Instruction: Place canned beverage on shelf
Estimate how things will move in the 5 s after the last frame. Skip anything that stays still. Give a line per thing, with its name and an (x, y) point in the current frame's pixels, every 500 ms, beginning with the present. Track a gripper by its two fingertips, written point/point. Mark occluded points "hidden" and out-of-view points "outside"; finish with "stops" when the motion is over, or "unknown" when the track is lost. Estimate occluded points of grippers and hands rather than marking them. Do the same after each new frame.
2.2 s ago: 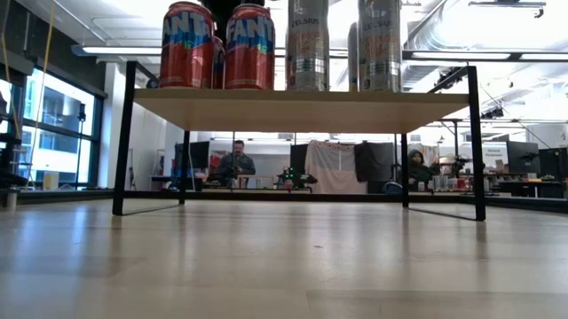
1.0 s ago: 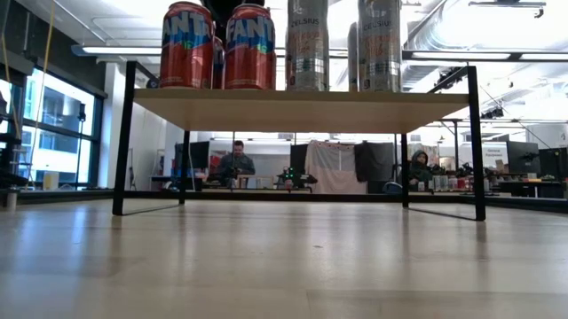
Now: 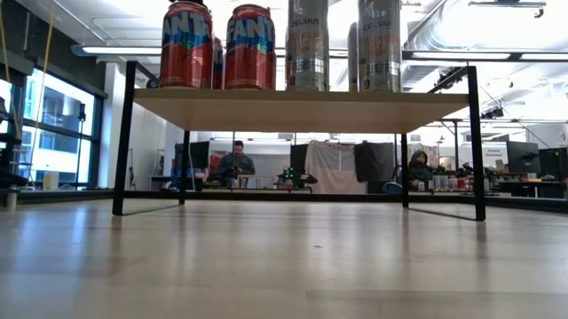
robot's left gripper: (211, 33)/(207, 13) (211, 27)/(206, 9) (207, 28)/(203, 13) (204, 26)/(199, 10) (208, 17)/(204, 1) (253, 7)/outside (264, 24)/(269, 14) (257, 30)/(259, 18) (258, 31)/(258, 16) (262, 13)/outside outside

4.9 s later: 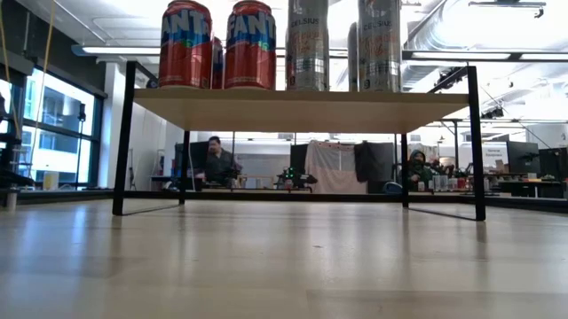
robot's left gripper: outside outside outside outside outside outside outside outside (136, 3)/outside (140, 34)/(126, 8) (142, 45)/(120, 19)
robot's right gripper: outside outside outside outside outside outside outside (452, 1)/(451, 2) (451, 14)/(451, 15) (443, 48)/(442, 48) (442, 59)/(441, 60)

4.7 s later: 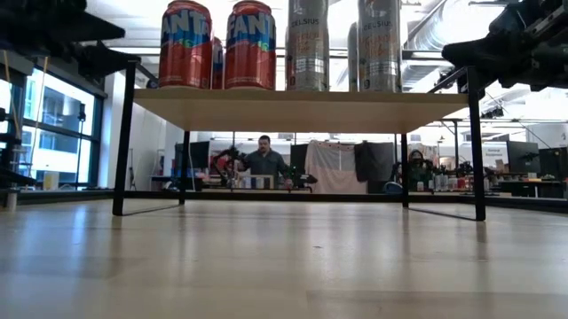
robot's left gripper: (144, 44)/(130, 19) (139, 57)/(109, 28) (148, 59)/(118, 31) (150, 60)/(121, 36) stops
robot's right gripper: (443, 51)/(442, 52) (442, 68)/(441, 68) (440, 58)/(440, 58) (438, 59)/(438, 60) (438, 69)/(438, 70) stops

